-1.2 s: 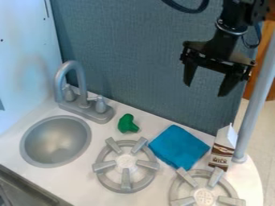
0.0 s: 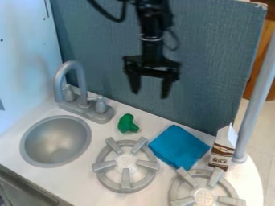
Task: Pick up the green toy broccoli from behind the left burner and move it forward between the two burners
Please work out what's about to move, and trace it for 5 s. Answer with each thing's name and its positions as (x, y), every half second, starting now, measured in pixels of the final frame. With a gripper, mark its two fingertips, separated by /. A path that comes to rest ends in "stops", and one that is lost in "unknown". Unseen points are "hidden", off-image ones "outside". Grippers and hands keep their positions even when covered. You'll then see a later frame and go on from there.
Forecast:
green toy broccoli: (128, 124) (128, 124) (128, 124) (128, 124) (128, 124) (126, 124) (127, 124) (124, 117) (122, 110) (140, 152) (151, 178)
black robot gripper: (135, 93)/(164, 98) (126, 100)/(150, 105) (121, 107)/(143, 113) (122, 113)/(143, 119) (114, 116)/(135, 122) (115, 120)/(134, 127) (117, 123)/(134, 127) (114, 116)/(130, 119) (110, 108)/(125, 110) (130, 147)/(145, 154) (143, 172)/(157, 182)

